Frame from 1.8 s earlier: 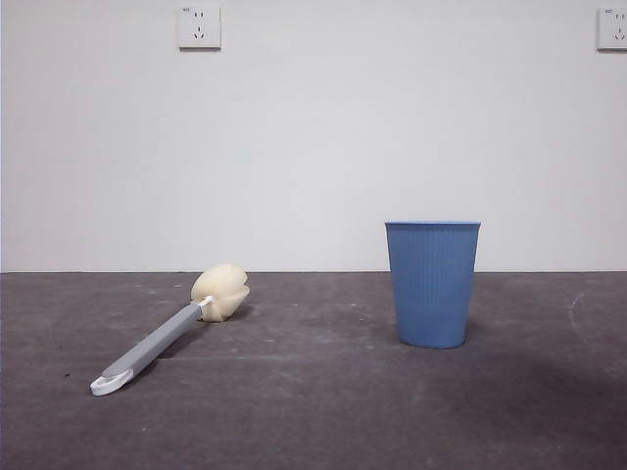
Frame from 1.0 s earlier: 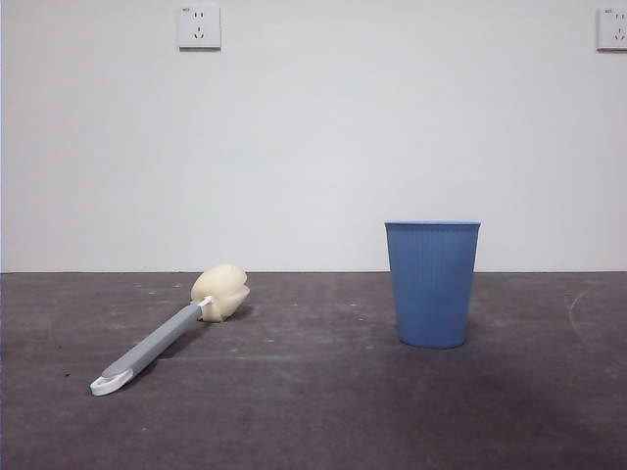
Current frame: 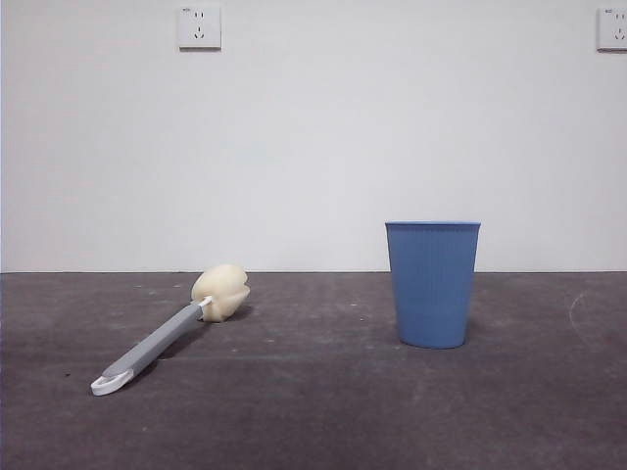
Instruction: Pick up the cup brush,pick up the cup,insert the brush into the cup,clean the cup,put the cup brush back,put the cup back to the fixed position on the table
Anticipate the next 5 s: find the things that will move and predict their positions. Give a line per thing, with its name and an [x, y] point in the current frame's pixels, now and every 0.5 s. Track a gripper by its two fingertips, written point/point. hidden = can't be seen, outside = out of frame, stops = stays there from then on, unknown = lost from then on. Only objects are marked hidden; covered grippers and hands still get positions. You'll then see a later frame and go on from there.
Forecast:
cup brush with grey handle and cream sponge head: [176, 326] [176, 326] [176, 326] [176, 326] [176, 326] [176, 326] [176, 326] [176, 326] [179, 326] [188, 288] [193, 198]
left gripper: outside outside outside [54, 180]/[147, 143] [77, 277]/[176, 270] [73, 335]/[178, 345] [82, 362]/[166, 371] [102, 371]/[151, 375] [112, 369]/[144, 374] [119, 326]/[146, 332] [118, 232]/[145, 237]

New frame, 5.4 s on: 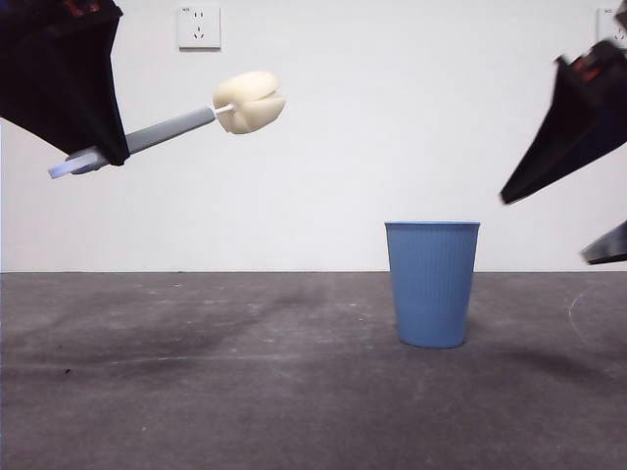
cup brush with grey handle and cream sponge head: [176, 123] [178, 122] [179, 122] [179, 122] [178, 129] [185, 152] [206, 162] [229, 169] [273, 186] [242, 188] [200, 184]
blue ribbed plastic cup: [433, 283] [433, 283] [433, 283] [433, 281] [435, 276] [490, 207] [508, 180] [502, 177] [454, 191] [436, 200] [431, 200]
left gripper: [96, 160]/[120, 164] [96, 160]/[120, 164] [96, 160]/[120, 164] [96, 160]/[120, 164] [84, 167]/[107, 171] [42, 189]/[58, 195] [27, 200]/[40, 207] [23, 207]/[34, 215] [115, 194]/[126, 202] outside outside
right gripper: [504, 201]/[585, 259] [430, 286]/[506, 313] [395, 306]/[466, 318] [380, 309]/[445, 318] [392, 312]/[444, 318] [480, 264]/[522, 252] [530, 245]/[553, 219] [553, 243]/[555, 206] [511, 253]/[507, 214] [495, 263]/[486, 222] [487, 266]/[479, 224]

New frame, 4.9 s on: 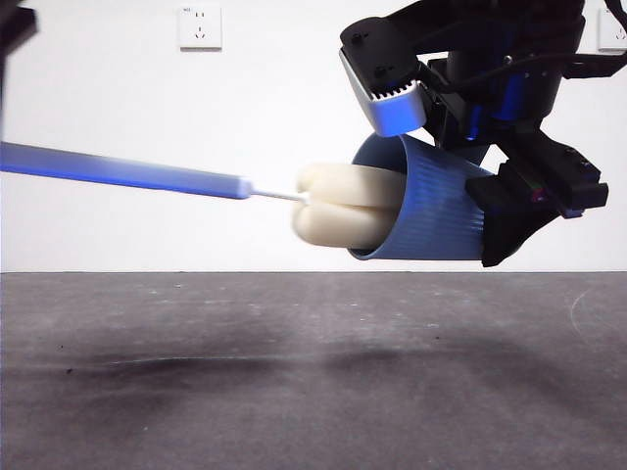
cup brush with grey handle and cream sponge head: [186, 184] [234, 184] [258, 203] [162, 156] [103, 96] [163, 167] [204, 270] [210, 314] [217, 313] stops
blue ribbed plastic cup: [432, 200] [428, 200] [428, 201] [426, 197] [416, 154] [412, 0] [432, 1] [437, 2] [442, 4] [433, 13] [454, 140]
left gripper: outside [66, 171]/[77, 178] [122, 206]/[132, 213] outside outside [86, 189]/[110, 194] [144, 298]/[170, 304] [155, 350]/[179, 357] [164, 340]/[194, 344] [164, 291]/[214, 283] [112, 163]/[161, 148]
right gripper: [488, 265]/[480, 223] [486, 266]/[478, 224] [486, 267]/[478, 225] [478, 264]/[474, 223] [442, 214]/[456, 186] [366, 0]/[446, 14] outside outside outside [376, 18]/[465, 35] [410, 187]/[489, 187]

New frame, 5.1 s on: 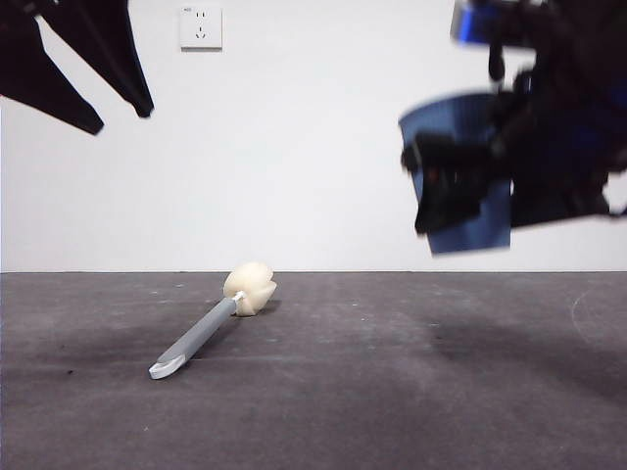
blue ribbed plastic cup: [460, 172] [439, 251] [441, 276] [440, 282] stops
left gripper: [98, 132]/[146, 117] [79, 135]/[126, 118] [85, 130]/[131, 113] [82, 133]/[129, 116] [77, 136]/[124, 119] [75, 138]/[122, 122] [73, 146]/[106, 133] [80, 146]/[93, 142] [75, 125]/[83, 125] outside outside
right gripper: [419, 232]/[495, 227] [397, 290]/[459, 294] [401, 313]/[460, 317] [390, 326]/[466, 327] [405, 339]/[491, 338] [474, 269]/[569, 295] outside outside outside outside outside

